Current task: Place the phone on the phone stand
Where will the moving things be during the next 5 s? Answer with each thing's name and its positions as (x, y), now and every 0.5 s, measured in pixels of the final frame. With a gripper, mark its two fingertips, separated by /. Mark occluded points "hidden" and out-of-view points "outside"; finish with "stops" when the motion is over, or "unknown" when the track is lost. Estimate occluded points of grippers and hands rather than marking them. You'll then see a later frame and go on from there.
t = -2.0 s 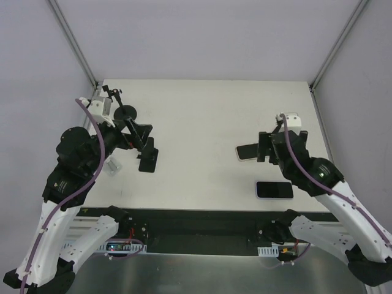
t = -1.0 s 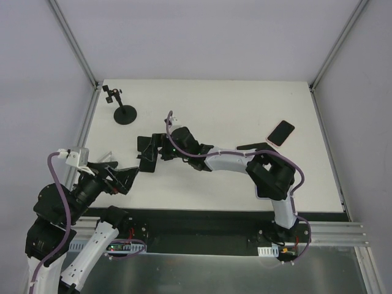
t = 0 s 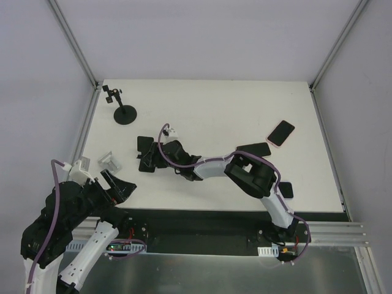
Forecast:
black folding phone stand: (148, 155) (138, 166) (148, 184) (157, 178) (161, 177) (161, 177) (160, 177) (153, 180) (154, 184) (156, 184) (157, 184)
robot's left gripper: (119, 191)/(135, 184) (122, 183)/(138, 176) (126, 181)/(143, 174) (137, 185)/(151, 178) (138, 179)/(152, 173) (137, 175)/(152, 172) stops
robot's right gripper: (143, 159)/(152, 158) (144, 163)/(144, 163) (152, 178)/(152, 178) (170, 177)/(170, 177) (157, 179)/(171, 188) (173, 181)/(184, 171) (161, 179)/(166, 170) (152, 178)/(152, 178) (157, 177)/(157, 177) (159, 186)/(162, 178) (195, 155)/(214, 155)

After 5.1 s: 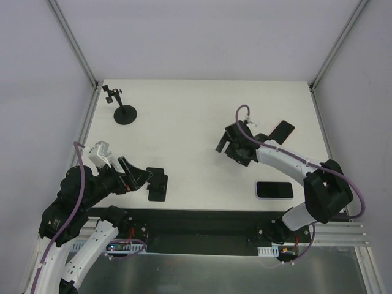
phone with cream case: hidden (253, 151) (253, 151) (253, 151) (253, 152) (242, 151) (212, 150) (190, 153) (180, 155) (175, 169) (174, 178)
robot's left gripper: (135, 175)/(151, 172) (136, 175)/(152, 173) (136, 176)/(152, 173) (137, 175)/(152, 173) (137, 175)/(153, 173) (138, 175)/(154, 173) (151, 164)/(168, 163) (169, 161)/(180, 161) (178, 163)/(178, 163) (172, 179)/(172, 180) (170, 190)/(170, 191)
robot's right gripper: (218, 151)/(236, 160) (261, 147)/(272, 165) (255, 140)/(263, 157) (255, 142)/(262, 159) (259, 144)/(266, 160) (258, 144)/(265, 155) (206, 139)/(222, 141) (186, 141)/(201, 144) (174, 144)/(190, 145) (186, 161)/(195, 147) (182, 171)/(180, 164)

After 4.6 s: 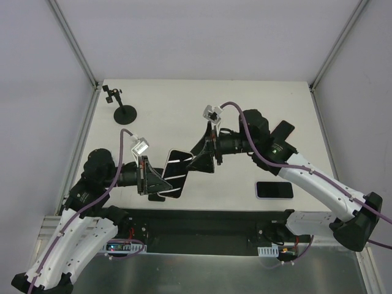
phone with cream case: (176, 174) (173, 180) (168, 183) (157, 179) (151, 174) (153, 175) stops
robot's left gripper: (172, 184)/(173, 185) (169, 191)/(169, 192) (120, 161)/(141, 162) (106, 171)/(128, 168) (111, 171)/(132, 169) (113, 171)/(134, 169) (113, 171)/(134, 169) (113, 171)/(135, 169) (115, 172)/(136, 170) (115, 167)/(138, 161) (91, 153)/(110, 134)
robot's right gripper: (186, 167)/(189, 154) (179, 171)/(179, 169) (179, 167)/(180, 165) (157, 176)/(157, 174) (153, 167)/(154, 165) (154, 170)/(155, 168) (154, 169)/(154, 167) (156, 170)/(156, 168) (155, 171)/(163, 154) (187, 148)/(207, 139) (204, 164)/(223, 155)

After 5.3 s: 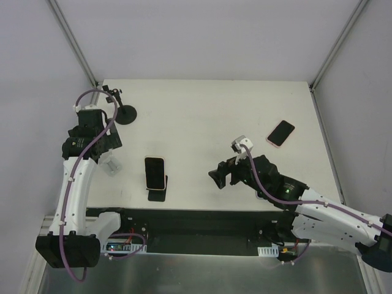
silver folding phone stand: (110, 164) (110, 164) (110, 164) (110, 168) (119, 177) (125, 181) stops
robot's left gripper: (89, 150)/(113, 142) (99, 155)/(122, 159) (103, 157)/(112, 159) (105, 159)/(105, 159) (118, 168)/(118, 167) (122, 173)/(122, 173) (122, 181)/(125, 164) (111, 171)/(119, 148) (127, 143)/(145, 137) (137, 144)/(155, 148) (133, 153)/(152, 160)
robot's right gripper: (209, 172)/(227, 161) (213, 178)/(228, 164) (215, 179)/(229, 164) (215, 179)/(229, 164) (215, 178)/(230, 164) (214, 178)/(229, 164) (214, 177)/(230, 163) (213, 177)/(229, 164) (223, 162)/(244, 158) (263, 170)/(276, 188) (278, 184)/(282, 205)

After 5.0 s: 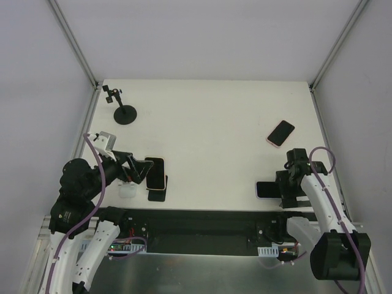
phone with lavender case: (274, 190) (274, 190) (274, 190) (274, 190) (270, 184) (247, 149) (221, 144) (213, 145) (203, 155) (191, 176) (191, 182)
robot's left gripper: (133, 153)/(152, 160) (137, 152)/(156, 160) (138, 152)/(157, 159) (137, 151)/(156, 159) (138, 152)/(157, 158) (150, 152)/(165, 153) (180, 153)/(196, 157) (200, 153)/(207, 155) (190, 164)/(191, 165) (179, 187)/(179, 189) (179, 190)/(179, 192)
robot's right gripper: (278, 184)/(282, 205) (279, 179)/(281, 199) (278, 180)/(280, 200) (278, 184)/(279, 201) (277, 183)/(280, 197) (243, 140)/(257, 142) (222, 133)/(231, 143) (212, 137)/(222, 147) (194, 154)/(207, 152) (205, 174)/(204, 162) (199, 169)/(198, 165)

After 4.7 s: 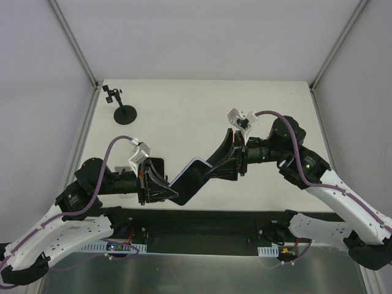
phone with lavender case: (190, 181) (191, 182) (191, 182) (189, 181) (179, 171) (142, 161) (127, 167) (124, 170) stops
robot's left gripper: (179, 190)/(179, 191) (178, 190)/(179, 192) (179, 189)/(179, 191) (179, 188)/(179, 189) (132, 156)/(149, 164) (98, 166)/(119, 169) (75, 174)/(88, 183) (88, 171)/(104, 180) (91, 169)/(108, 178) stops
robot's right gripper: (204, 174)/(203, 165) (198, 170)/(197, 166) (197, 170)/(196, 168) (196, 171)/(195, 168) (185, 160)/(185, 159) (140, 150)/(141, 148) (123, 160)/(123, 158) (119, 167)/(119, 166) (118, 168)/(118, 166) (118, 172)/(118, 171) (114, 175)/(115, 154)

